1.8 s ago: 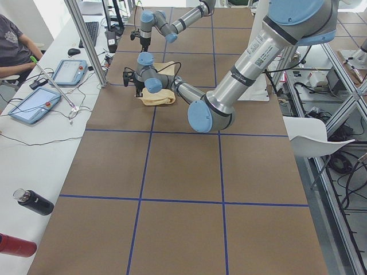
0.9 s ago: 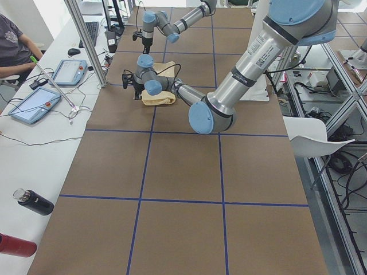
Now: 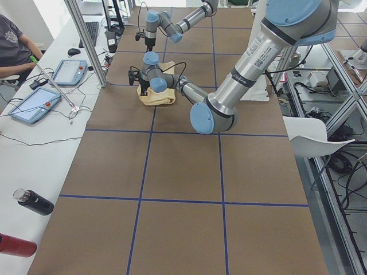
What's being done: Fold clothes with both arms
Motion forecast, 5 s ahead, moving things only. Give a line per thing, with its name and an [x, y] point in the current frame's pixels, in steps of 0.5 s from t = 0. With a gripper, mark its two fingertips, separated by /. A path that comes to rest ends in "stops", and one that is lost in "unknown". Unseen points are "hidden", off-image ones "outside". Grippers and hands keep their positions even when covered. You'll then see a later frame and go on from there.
pale yellow shirt: [158, 84] [158, 84] [158, 84] [158, 84] [158, 84] [158, 84] [158, 83] [158, 82] [161, 81] [171, 74] [182, 69]
robot's left gripper: [142, 95]/[142, 95] [145, 100]/[145, 100] [145, 100]/[145, 100] [146, 101]/[146, 94] [151, 99]/[150, 88] [154, 95]/[154, 84] stops
robot's right gripper: [149, 61]/[149, 61] [151, 63]/[151, 63] [151, 63]/[151, 63] [150, 64]/[151, 61] [155, 62]/[155, 57] [165, 62]/[165, 57] [170, 66]/[170, 61] [172, 68]/[172, 65] [173, 66]/[173, 66] [181, 58]/[181, 58] [199, 53]/[199, 52]

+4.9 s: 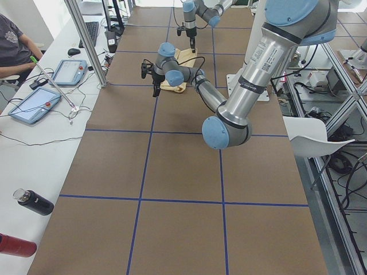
pale yellow shirt: [178, 70] [191, 68] [203, 67] stops
robot's left gripper: [154, 96]/[154, 85] [154, 97]/[154, 85] [154, 97]/[154, 85] [157, 95]/[157, 84] [180, 88]/[178, 76] [195, 88]/[193, 76] [195, 88]/[192, 76] [194, 89]/[192, 78] [194, 89]/[192, 79] [194, 88]/[192, 79] [195, 85]/[194, 81]
robot's right gripper: [193, 53]/[193, 53] [212, 56]/[212, 56] [225, 59]/[225, 59] [223, 61]/[224, 57] [203, 59]/[206, 53] [190, 56]/[193, 52] [187, 57]/[190, 52] [187, 56]/[190, 52] stops

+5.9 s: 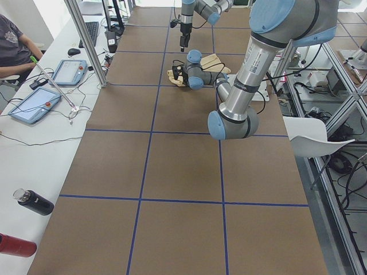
pale yellow shirt: [199, 70] [189, 77] [180, 81] [174, 83] stops
robot's left gripper: [184, 83]/[184, 83] [168, 89]/[168, 89] [152, 89]/[152, 89] [146, 91]/[145, 89] [148, 95]/[148, 83] [165, 93]/[164, 80] [191, 92]/[187, 79] [204, 93]/[199, 82] [204, 95]/[200, 84] [204, 96]/[200, 86] [203, 92]/[202, 89]

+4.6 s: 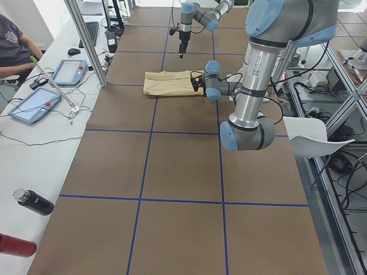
pale yellow shirt: [174, 83] [174, 83] [174, 83] [174, 83] [174, 83] [174, 83] [174, 83] [174, 83] [174, 83] [174, 83] [182, 81]
robot's left gripper: [204, 95]/[201, 86] [203, 92]/[202, 89] [202, 90]/[202, 90] [202, 90]/[202, 89] [202, 90]/[202, 90] [202, 90]/[202, 90] [202, 90]/[202, 90] [202, 90]/[202, 90] [202, 90]/[202, 90] [202, 89]/[202, 88] [210, 84]/[210, 84]
robot's right gripper: [181, 58]/[184, 53] [181, 58]/[184, 53] [184, 62]/[188, 57] [192, 69]/[196, 64] [195, 74]/[200, 68] [195, 75]/[199, 70] [195, 78]/[198, 73] [195, 78]/[197, 74] [195, 77]/[196, 76] [196, 75]/[196, 74] [203, 70]/[203, 70]

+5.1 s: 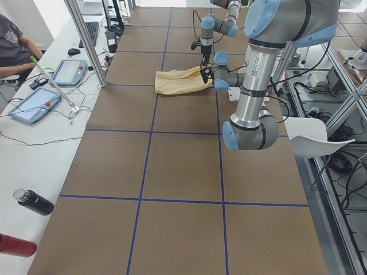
pale yellow shirt: [183, 81] [183, 81] [182, 81] [179, 82] [175, 82] stops
robot's left gripper: [213, 83]/[213, 83] [218, 79]/[218, 79] [203, 76]/[203, 75] [188, 75]/[187, 75] [177, 80]/[177, 80] [174, 84]/[174, 84] [174, 84]/[174, 82] [175, 85]/[173, 74] [176, 88]/[175, 76] [175, 92]/[174, 79] [176, 94]/[174, 81]
robot's right gripper: [205, 70]/[205, 69] [206, 68]/[207, 67] [191, 63]/[191, 62] [178, 65]/[178, 65] [173, 66]/[174, 65] [172, 68]/[172, 68] [169, 69]/[170, 68] [169, 65]/[172, 60] [185, 73]/[187, 66] [185, 79]/[184, 72] [176, 82]/[176, 75]

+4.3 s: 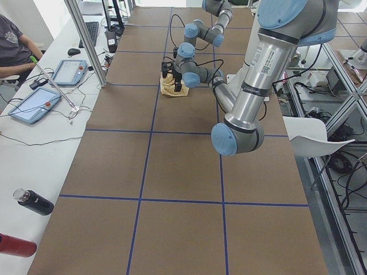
pale yellow shirt: [174, 84] [174, 84] [173, 84] [172, 84] [172, 83] [171, 83] [170, 83] [170, 84] stops
robot's left gripper: [175, 91]/[174, 78] [175, 93]/[174, 80] [176, 94]/[174, 81] [176, 93]/[174, 81] [175, 94]/[173, 81] [176, 97]/[174, 84] [176, 99]/[174, 86] [176, 99]/[174, 86] [175, 99]/[174, 86] [172, 101]/[172, 87] [176, 102]/[176, 88]
robot's right gripper: [187, 77]/[187, 70] [180, 82]/[180, 74] [168, 82]/[169, 75] [157, 83]/[157, 75] [158, 81]/[158, 73] [169, 81]/[168, 74] [171, 86]/[168, 78] [167, 89]/[163, 81] [162, 90]/[159, 82] [158, 88]/[155, 80] [156, 74]/[154, 66]

